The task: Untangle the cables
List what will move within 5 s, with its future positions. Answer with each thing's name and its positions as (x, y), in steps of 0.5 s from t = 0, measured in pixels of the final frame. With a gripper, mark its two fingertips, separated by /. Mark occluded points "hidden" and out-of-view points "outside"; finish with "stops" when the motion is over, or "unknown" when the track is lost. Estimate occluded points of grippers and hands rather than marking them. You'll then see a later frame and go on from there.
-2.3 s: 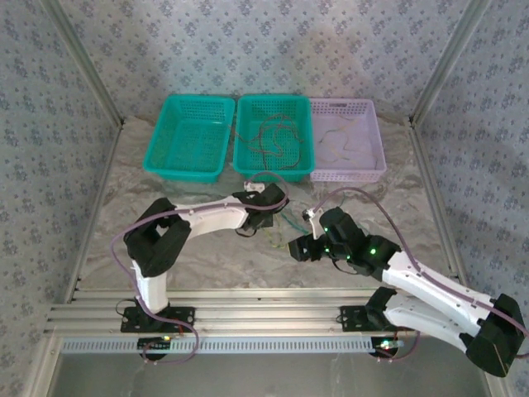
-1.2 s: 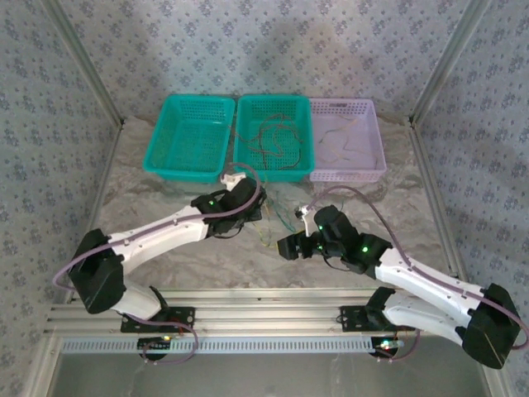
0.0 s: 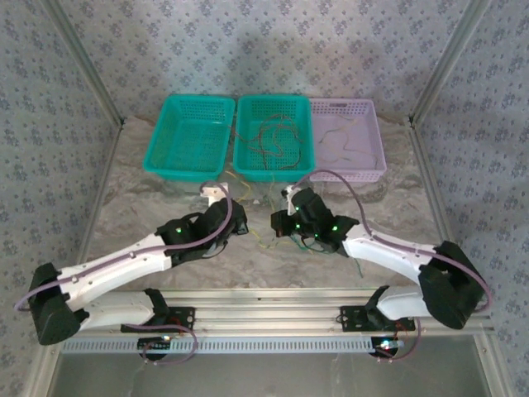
yellow cable: (271, 215) (289, 196) (306, 192) (308, 175) (319, 152) (347, 139) (337, 140) (332, 142) stops
yellow cable: (247, 210) (229, 210) (209, 209) (200, 207) (209, 210) (227, 217) (234, 222) (237, 228) (241, 229) (242, 229) (254, 211)
green cable: (260, 213) (247, 214) (212, 211) (194, 207) (205, 209) (222, 215) (228, 220) (233, 225) (236, 227) (237, 227) (250, 210)
robot's left gripper: (241, 211)/(241, 211) (223, 208)/(223, 208) (186, 210)/(186, 210) (156, 202)/(156, 202) (176, 199)/(176, 199) (194, 199)/(194, 199) (201, 204)/(201, 204) (206, 209)/(206, 209) (210, 210)/(210, 210) (212, 210)/(212, 210) (225, 193)/(225, 193)
robot's right gripper: (272, 219)/(272, 219) (308, 197)/(309, 197) (346, 194)/(346, 194) (367, 184)/(367, 184) (402, 147)/(402, 147) (397, 130)/(397, 130) (369, 131)/(369, 131) (360, 148)/(360, 148) (353, 152)/(362, 151) (350, 139)/(367, 138) (347, 121)/(368, 124)

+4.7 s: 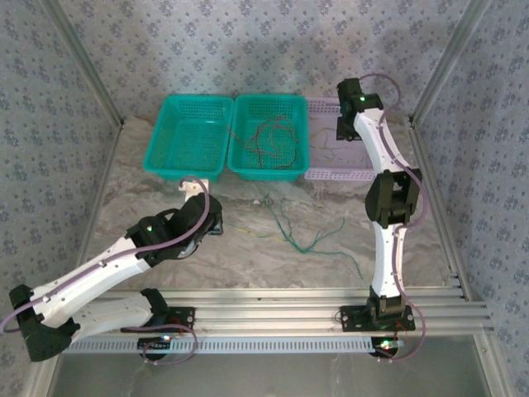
yellow cable: (242, 229) (262, 198) (305, 158) (345, 122) (339, 139) (335, 145) (323, 134) (317, 124) (316, 125) (315, 130) (323, 134)
green cable: (237, 227) (259, 198) (305, 162) (345, 127) (347, 139) (343, 142) (340, 139) (336, 136) (336, 137) (337, 138) (341, 140)
robot's left gripper: (213, 209)/(213, 209) (234, 173)/(234, 173) (279, 137)/(279, 137) (324, 97)/(324, 97) (331, 117)/(331, 117) (329, 130)/(329, 130) (317, 128)/(317, 128) (313, 115)/(313, 115) (309, 120)/(309, 120) (304, 126)/(304, 126) (312, 132)/(312, 132)
robot's right gripper: (347, 136)/(365, 136) (347, 128)/(370, 132) (357, 167)/(391, 173) (374, 201)/(409, 206) (374, 235)/(406, 233) (368, 245)/(397, 242) (368, 245)/(398, 242) (366, 244)/(395, 242) (362, 241)/(391, 240) (364, 244)/(395, 244) (366, 247)/(397, 246)

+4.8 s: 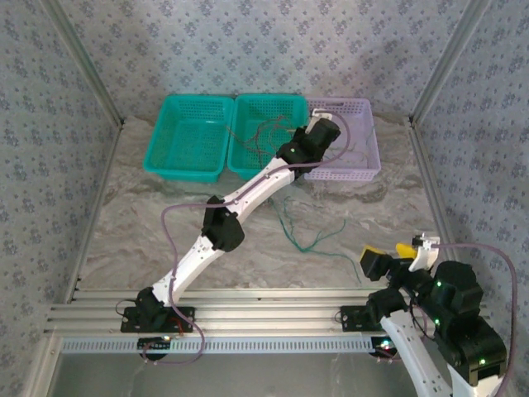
yellow cable: (317, 133) (334, 136) stops
green cable: (293, 229) (293, 229) (293, 229) (293, 229) (293, 229) (293, 229) (293, 229) (293, 229) (292, 230) (289, 232) (281, 225)
green cable: (312, 231) (312, 231) (312, 231) (312, 231) (312, 231) (312, 231) (312, 231) (312, 231) (310, 231) (308, 232) (294, 224)
green cable: (319, 251) (319, 251) (319, 251) (319, 251) (319, 251) (319, 251) (319, 251) (319, 251) (314, 250) (308, 249) (281, 246)
robot's left gripper: (309, 130)/(309, 130) (315, 140)/(317, 140) (318, 141)/(325, 143) (319, 142)/(338, 148) (319, 114)/(350, 121) (270, 128)/(304, 135) (236, 191)/(268, 194) (222, 218)/(252, 217) (223, 224)/(252, 221) (230, 231)/(259, 230) (240, 239)/(268, 238)
robot's right gripper: (365, 246)/(396, 245) (367, 248)/(397, 246) (367, 248)/(397, 247) (366, 248)/(396, 247) (364, 243)/(395, 244) (342, 211)/(372, 217) (309, 245)/(337, 242) (300, 239)/(326, 240) (306, 233)/(322, 236) (314, 231)/(317, 232) (300, 213)/(300, 213)

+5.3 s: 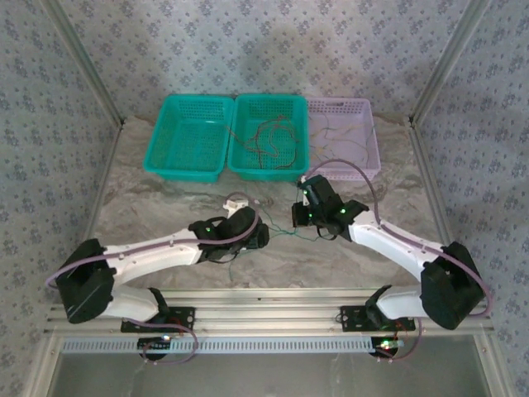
green cable: (276, 221) (274, 220) (274, 220) (273, 225) (272, 218) (267, 199) (246, 196) (240, 195) stops
green cable: (286, 219) (284, 218) (283, 218) (279, 222) (283, 214) (294, 192) (275, 196) (256, 197) (263, 207) stops
green cable: (264, 244) (272, 252) (274, 254) (269, 256) (269, 248) (280, 226) (272, 229) (283, 241) (291, 246) stops
robot's left gripper: (240, 234)/(263, 232) (232, 232)/(258, 228) (235, 221)/(258, 216) (241, 205)/(253, 202) (251, 195)/(251, 195) (242, 182)/(242, 182) (215, 174)/(215, 174) (207, 174)/(207, 174) stops
robot's right gripper: (296, 212)/(296, 212) (295, 211)/(295, 211) (293, 213)/(294, 213) (289, 216)/(290, 216) (292, 210)/(293, 209) (309, 193)/(309, 193) (325, 189)/(333, 191) (311, 200)/(325, 202) (274, 228)/(291, 222) (259, 219)/(276, 210) (257, 222)/(271, 216)

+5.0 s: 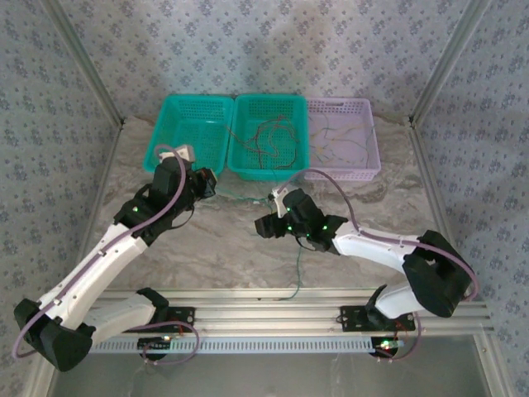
green cable: (240, 195) (238, 195) (224, 190) (199, 181) (181, 173) (172, 163) (177, 150) (188, 144) (196, 146) stops
green cable: (264, 207) (266, 202) (280, 201) (285, 200) (285, 199) (285, 198) (285, 198) (281, 204) (276, 205) (268, 199) (253, 182)
robot's left gripper: (210, 175)/(211, 175) (205, 175)/(205, 174) (188, 167)/(189, 167) (173, 157)/(174, 157) (155, 146)/(156, 146) (143, 136)/(143, 136) (137, 119)/(138, 118) (155, 115)/(155, 115) (170, 131)/(172, 130) (164, 129)/(186, 121) (146, 117)/(177, 105)
robot's right gripper: (257, 222)/(271, 216) (269, 210)/(269, 210) (295, 211)/(296, 210) (299, 208)/(299, 208) (299, 207)/(299, 207) (299, 206)/(299, 206) (298, 205)/(298, 205) (290, 212)/(290, 212) (284, 213)/(284, 213) (279, 207)/(280, 207) (263, 190)/(263, 190)

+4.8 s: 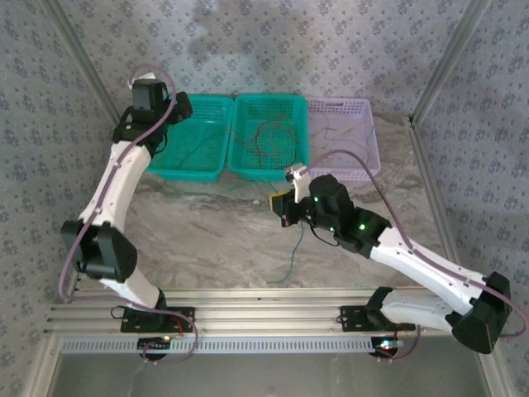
green cable: (260, 190) (242, 169) (217, 153) (204, 151) (195, 147) (197, 143) stops
green cable: (294, 237) (294, 237) (294, 237) (294, 237) (294, 237) (294, 237) (294, 237) (294, 237) (290, 233) (283, 226) (277, 219)
robot's left gripper: (150, 113)/(180, 101) (141, 142)/(172, 128) (128, 180)/(160, 165) (129, 190)/(160, 176) (127, 190)/(159, 176) (130, 190)/(162, 176) stops
robot's right gripper: (271, 198)/(271, 198) (248, 174)/(248, 174) (212, 139)/(212, 139) (210, 153)/(210, 153) (195, 154)/(209, 152) (216, 133)/(237, 126) (259, 193)/(280, 184) (288, 200)/(310, 195) (288, 198)/(305, 195) (294, 194)/(294, 194) (281, 177)/(281, 176)

